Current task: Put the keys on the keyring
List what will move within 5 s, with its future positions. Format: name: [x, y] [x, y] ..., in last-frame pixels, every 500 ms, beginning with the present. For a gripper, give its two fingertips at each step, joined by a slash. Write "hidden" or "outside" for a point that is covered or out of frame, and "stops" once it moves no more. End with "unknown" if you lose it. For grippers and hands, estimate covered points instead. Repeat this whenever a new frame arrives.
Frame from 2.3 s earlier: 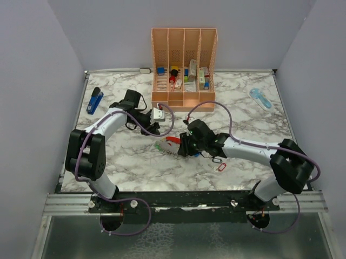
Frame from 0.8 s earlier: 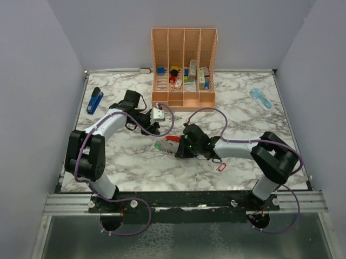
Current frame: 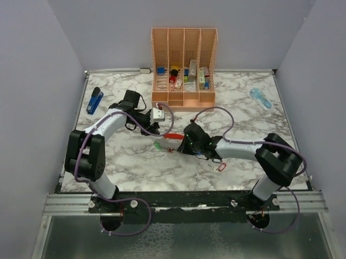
red-handled keyring with tagged keys: [171, 142] [175, 143] [181, 142] [179, 141] [181, 143] [185, 142] [188, 138] [185, 138] [181, 137] stops
robot's left gripper: [160, 128]/[160, 133] [165, 122]/[164, 128] [172, 124]/[170, 131] [180, 130]/[178, 139] [181, 133]/[178, 142] [183, 133]/[180, 141] [185, 131]/[182, 139] [186, 128]/[183, 139] [187, 129]/[183, 139] [186, 132]/[184, 140] [186, 133]/[184, 139]
robot's right gripper: [178, 150]/[179, 150] [179, 139]/[180, 139] [185, 135]/[185, 136] [181, 137]/[181, 137] [183, 139]/[183, 139] [187, 140]/[187, 140] [190, 134]/[190, 134] [186, 135]/[186, 134] [182, 133]/[182, 133] [181, 130]/[181, 129] [183, 131]/[183, 131]

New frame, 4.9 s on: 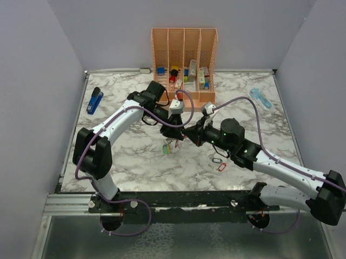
robot's left gripper: [186, 133]/[184, 139] [186, 135]/[184, 138] [186, 135]/[184, 139] [186, 135]/[184, 141] [186, 136]/[185, 139] [186, 137]/[186, 138] [186, 136]/[186, 137] [183, 137]/[183, 138] [182, 138]/[182, 138] [183, 139]/[182, 140] [185, 139]/[184, 140]
robot's right gripper: [182, 131]/[183, 131] [184, 132]/[184, 132] [184, 132]/[184, 132] [184, 132]/[185, 131] [183, 132]/[184, 131] [184, 133]/[185, 132] [188, 136]/[188, 135] [188, 138]/[189, 137] [192, 136]/[198, 128] [189, 147]/[198, 134] [186, 146]/[191, 139]

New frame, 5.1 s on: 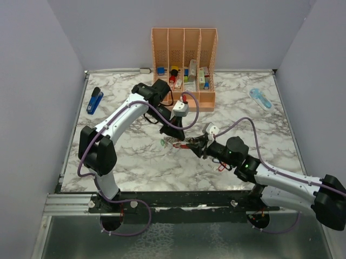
red-handled keyring with tagged keys: [181, 142] [181, 141] [181, 142] [181, 142] [181, 140] [179, 132] [181, 127] [185, 122] [187, 124] [184, 124] [183, 127]
robot's left gripper: [185, 139]/[185, 140] [186, 138]/[186, 139] [188, 139]/[188, 140] [189, 141]/[189, 141] [187, 139]/[187, 139] [184, 130]/[183, 131] [183, 128]/[183, 128] [186, 122]/[186, 123] [188, 124]/[188, 125] [190, 120]/[190, 120] [182, 134]/[182, 135]
robot's right gripper: [186, 143]/[189, 139] [186, 142]/[187, 140] [187, 142]/[188, 140] [186, 143]/[187, 141] [188, 142]/[193, 135] [197, 143]/[209, 133] [199, 143]/[210, 134] [201, 141]/[209, 134] [199, 141]/[206, 135] [198, 139]/[204, 133] [198, 135]/[211, 118]

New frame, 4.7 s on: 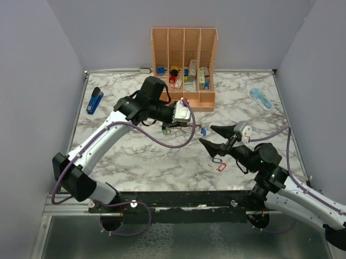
red-handled keyring with tagged keys: [183, 124] [183, 129] [183, 135] [182, 140] [184, 141] [188, 142] [189, 142] [190, 140] stops
robot's left gripper: [188, 125]/[187, 125] [184, 135]/[184, 135] [188, 138]/[188, 138] [189, 139]/[189, 140] [189, 139]/[189, 140] [191, 138]/[189, 143] [190, 136]/[188, 142] [189, 129]/[187, 136] [190, 133]/[188, 139] stops
robot's right gripper: [199, 138]/[209, 126] [193, 141]/[205, 123] [187, 145]/[197, 127] [187, 142]/[194, 131] [187, 140]/[188, 138] [189, 140]/[190, 138] [190, 140]/[191, 138] [192, 139]/[193, 137] [191, 139]/[193, 137] [192, 136]/[193, 134] [192, 135]/[194, 133]

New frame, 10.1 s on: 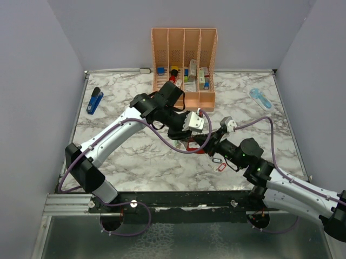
robot's left gripper: [191, 134]/[189, 141] [192, 138]/[190, 146] [191, 137]/[190, 145] [191, 138]/[190, 143] [192, 138]/[191, 140] [194, 135]/[194, 136] [197, 135]/[197, 136] [197, 134]/[197, 136] [194, 137]/[194, 138] [196, 137]/[196, 138] [199, 136]/[198, 137]
robot's right gripper: [194, 137]/[195, 135] [193, 137]/[195, 136] [193, 137]/[194, 136] [194, 137]/[195, 135] [196, 138]/[197, 136] [199, 137]/[200, 135] [202, 137]/[203, 136] [202, 143]/[211, 134] [214, 136]/[221, 131] [198, 144]/[207, 134] [200, 139]/[202, 137]

